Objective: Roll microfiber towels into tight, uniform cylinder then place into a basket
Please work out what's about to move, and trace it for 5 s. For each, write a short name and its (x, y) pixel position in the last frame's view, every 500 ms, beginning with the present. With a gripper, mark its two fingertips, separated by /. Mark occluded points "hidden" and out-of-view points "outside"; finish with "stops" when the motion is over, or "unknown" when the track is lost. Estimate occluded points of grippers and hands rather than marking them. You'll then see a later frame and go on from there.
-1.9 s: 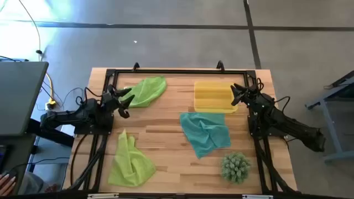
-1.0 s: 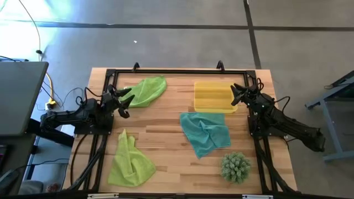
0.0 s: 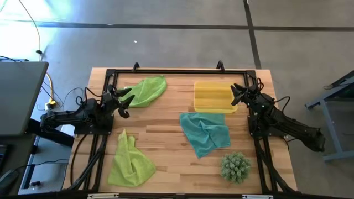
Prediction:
green microfiber towel: (144, 92) (144, 92) (144, 92) (144, 92) (144, 92) (144, 92) (144, 92) (144, 92) (144, 92) (146, 95) (154, 106)
robot's left gripper: (132, 89)/(135, 95) (132, 89)/(135, 95) (132, 89)/(135, 95) (132, 89)/(135, 95) (132, 89)/(134, 94) (121, 82)/(124, 88) (129, 79)/(131, 85) (154, 86)/(157, 92) (150, 84)/(154, 89) (147, 93)/(152, 96) (160, 109)/(164, 113)

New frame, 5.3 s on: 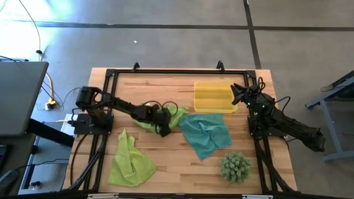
green microfiber towel: (160, 118) (163, 128) (163, 128) (170, 128) (176, 129) stops
teal microfiber towel: (206, 133) (208, 136) (208, 136) (210, 137) (212, 138) (214, 139) (226, 139) (235, 134) stops
robot's left gripper: (165, 120)/(168, 126) (173, 124)/(175, 129) (164, 118)/(167, 124) (164, 122)/(167, 127) (173, 123)/(175, 128) (178, 124)/(180, 129) (179, 130)/(180, 136) (172, 127)/(173, 133) (171, 120)/(171, 127) (166, 112)/(167, 118) (163, 114)/(164, 120)
robot's right gripper: (231, 85)/(233, 84) (230, 89)/(230, 86) (222, 91)/(223, 88) (204, 105)/(204, 101) (202, 130)/(202, 126) (206, 137)/(207, 133) (231, 135)/(232, 131) (243, 132)/(245, 128) (223, 128)/(224, 124) (201, 122)/(204, 118) (201, 124)/(203, 121)

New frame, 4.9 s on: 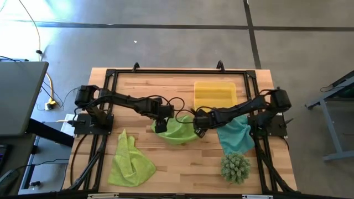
green microfiber towel: (178, 130) (178, 130) (178, 130) (177, 130) (177, 130) (176, 129) (175, 128) (180, 135) (186, 143) (189, 147) (191, 152)
robot's left gripper: (163, 114)/(164, 120) (163, 115)/(164, 121) (163, 116)/(164, 123) (171, 117)/(171, 124) (188, 125)/(186, 131) (190, 132)/(187, 139) (188, 139)/(185, 146) (190, 145)/(187, 152) (192, 137)/(192, 145) (193, 144)/(191, 152) (193, 143)/(191, 150)
robot's right gripper: (201, 124)/(203, 121) (201, 123)/(203, 121) (203, 123)/(203, 123) (202, 126)/(202, 126) (198, 134)/(198, 134) (191, 132)/(191, 132) (192, 130)/(192, 130) (195, 134)/(195, 134) (199, 147)/(199, 147) (202, 151)/(202, 151) (201, 151)/(201, 151)

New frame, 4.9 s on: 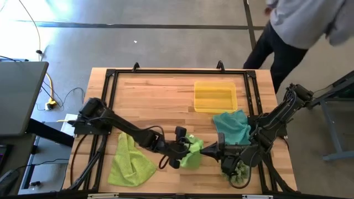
green microfiber towel: (191, 151) (191, 152) (191, 153) (184, 140) (175, 117) (168, 98) (158, 91) (143, 86) (138, 86) (144, 92) (145, 96)
robot's left gripper: (193, 143)/(191, 150) (192, 140)/(192, 147) (188, 142)/(188, 143) (170, 125)/(170, 125) (155, 99)/(155, 99) (144, 82)/(144, 82) (135, 66)/(135, 66) (126, 52)/(126, 52) (136, 67)/(136, 67) (143, 74)/(143, 74) (147, 80)/(147, 80)
robot's right gripper: (201, 151)/(201, 151) (201, 151)/(201, 151) (201, 147)/(201, 147) (200, 129)/(200, 129) (193, 104)/(193, 104) (184, 91)/(184, 91) (187, 69)/(187, 69) (186, 56)/(186, 56) (179, 84)/(179, 82) (171, 103)/(172, 95) (163, 111)/(165, 104)

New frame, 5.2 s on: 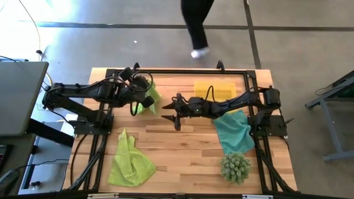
green microfiber towel: (145, 97) (148, 99) (149, 99) (150, 99) (152, 99) (154, 104) (159, 101) (164, 98) (162, 91) (163, 102) (159, 88)
robot's left gripper: (148, 81)/(148, 81) (151, 83)/(151, 83) (151, 82)/(151, 82) (153, 81)/(153, 81) (153, 81)/(153, 81) (148, 94)/(148, 94) (148, 101)/(148, 101) (139, 77)/(139, 77) (135, 70)/(135, 70) (142, 88)/(142, 88) (126, 57)/(126, 57)
robot's right gripper: (161, 116)/(162, 109) (158, 115)/(161, 108) (159, 115)/(162, 108) (159, 116)/(161, 109) (161, 112)/(161, 111) (165, 110)/(165, 110) (177, 105)/(177, 105) (180, 78)/(180, 78) (179, 79)/(179, 79) (176, 83)/(176, 83) (177, 57)/(177, 57)

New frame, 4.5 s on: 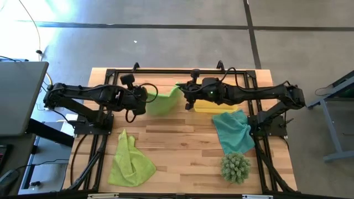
green microfiber towel: (163, 102) (159, 88) (158, 87) (159, 108) (159, 113) (160, 117) (161, 122) stops
robot's left gripper: (142, 88)/(142, 88) (126, 57)/(126, 57) (143, 98)/(143, 98) (141, 129)/(141, 129) (143, 139)/(143, 139) (152, 154)/(152, 154) (145, 141)/(145, 141) (144, 131)/(144, 131) (141, 126)/(141, 126) (142, 123)/(142, 123) (138, 122)/(138, 122)
robot's right gripper: (176, 83)/(176, 83) (177, 57)/(177, 57) (180, 99)/(180, 99) (183, 124)/(183, 124) (184, 125)/(184, 125) (184, 125)/(184, 125) (181, 124)/(181, 124) (177, 118)/(177, 118) (175, 110)/(175, 110) (172, 106)/(172, 106) (172, 105)/(172, 105)

